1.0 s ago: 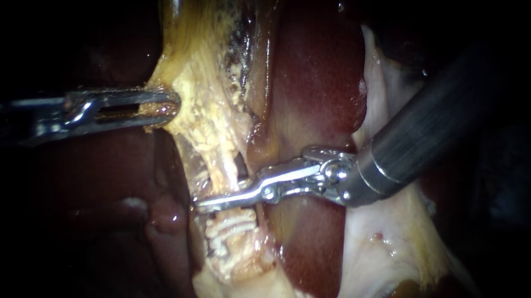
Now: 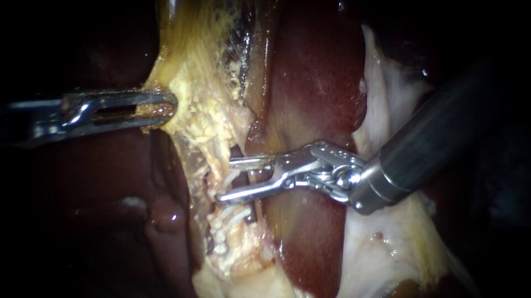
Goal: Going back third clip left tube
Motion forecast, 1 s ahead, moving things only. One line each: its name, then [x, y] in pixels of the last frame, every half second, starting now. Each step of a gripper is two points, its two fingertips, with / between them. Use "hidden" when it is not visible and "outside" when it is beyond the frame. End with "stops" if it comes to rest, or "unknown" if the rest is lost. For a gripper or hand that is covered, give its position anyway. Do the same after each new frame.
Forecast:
right gripper: [218, 199]/[230, 162] [233, 217]/[235, 172] [279, 218]/[268, 169]

